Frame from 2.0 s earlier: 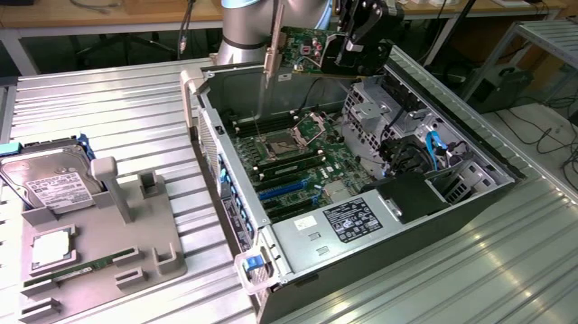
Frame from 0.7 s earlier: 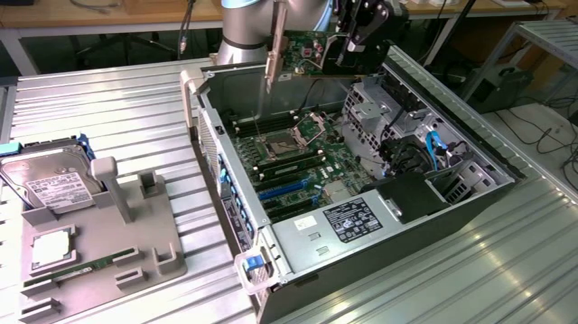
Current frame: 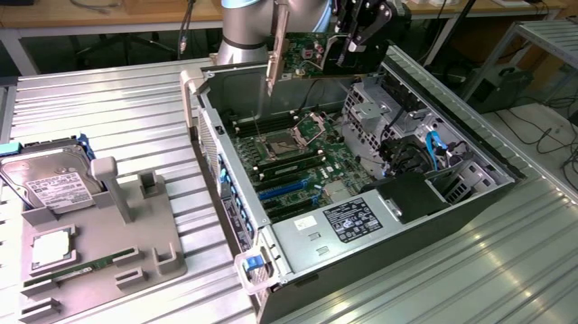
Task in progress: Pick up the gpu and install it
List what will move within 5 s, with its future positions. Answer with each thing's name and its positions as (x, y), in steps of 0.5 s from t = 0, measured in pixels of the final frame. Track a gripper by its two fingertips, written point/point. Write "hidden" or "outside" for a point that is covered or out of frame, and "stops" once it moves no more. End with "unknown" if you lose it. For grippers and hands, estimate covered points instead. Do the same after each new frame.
green graphics card: (328, 54) (328, 55) (328, 56) (327, 58) (326, 60) (326, 61) (325, 63) (325, 65) (324, 67) stops
gripper: (339, 55)/(345, 63) (339, 55)/(345, 63) (339, 56)/(345, 63) (338, 58)/(344, 66) (337, 60)/(344, 68) (337, 62)/(343, 69) (336, 64)/(342, 71) (335, 66)/(342, 74) (335, 68)/(341, 75) stops

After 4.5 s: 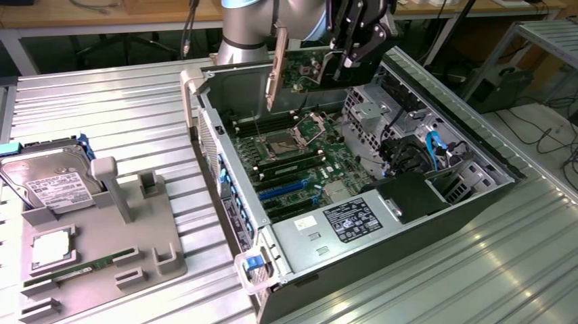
green graphics card: (323, 69) (323, 71) (322, 73) (322, 74) (322, 76) (322, 77) (321, 79) (320, 81) (320, 83) stops
gripper: (334, 69)/(341, 77) (334, 71)/(340, 79) (333, 73)/(339, 80) (333, 75)/(339, 82) (332, 76)/(338, 84) (332, 78)/(338, 86) (331, 80)/(337, 87) (331, 81)/(337, 89) (330, 83)/(336, 90) stops

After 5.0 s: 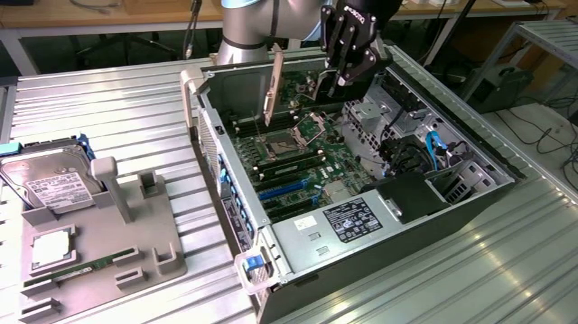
green graphics card: (319, 87) (318, 90) (318, 92) (317, 94) (316, 96) (316, 98) (315, 100) (315, 101) (314, 103) stops
gripper: (329, 86)/(335, 94) (328, 89)/(334, 96) (328, 91)/(333, 98) (327, 93)/(333, 101) (326, 95)/(332, 103) (326, 97)/(331, 104) (326, 98)/(331, 106) (325, 100)/(330, 107) stops

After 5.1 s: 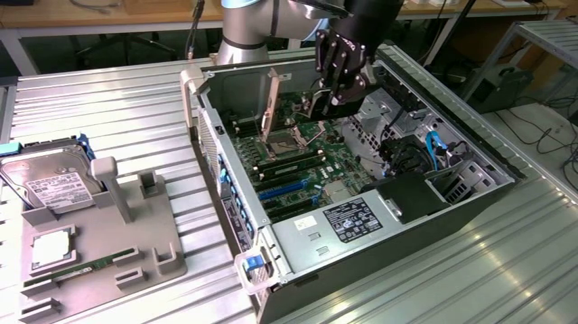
green graphics card: (313, 106) (313, 107) (313, 108) (313, 110) (312, 111) (312, 114) (311, 117) (310, 120) (310, 123) (309, 127) (309, 130)
gripper: (324, 104)/(329, 112) (323, 106)/(329, 113) (323, 107)/(328, 114) (323, 108)/(328, 115) (322, 109)/(327, 116) (322, 110)/(327, 118) (321, 114)/(326, 122) (319, 118)/(324, 125) (318, 122)/(324, 129) (317, 125)/(323, 132) (316, 129)/(321, 136)

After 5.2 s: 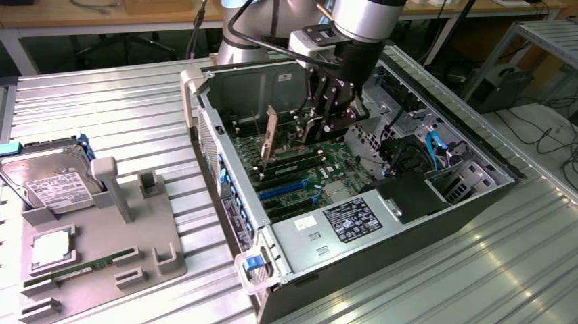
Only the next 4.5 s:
green graphics card: (309, 131) (309, 132) (308, 134) (308, 135) (308, 137) (307, 140) (305, 143) (304, 145) stops
gripper: (316, 129)/(321, 136) (315, 130)/(321, 137) (315, 131)/(321, 138) (315, 132)/(320, 139) (314, 134)/(319, 141) (313, 136)/(319, 143) (312, 140)/(317, 147) stops

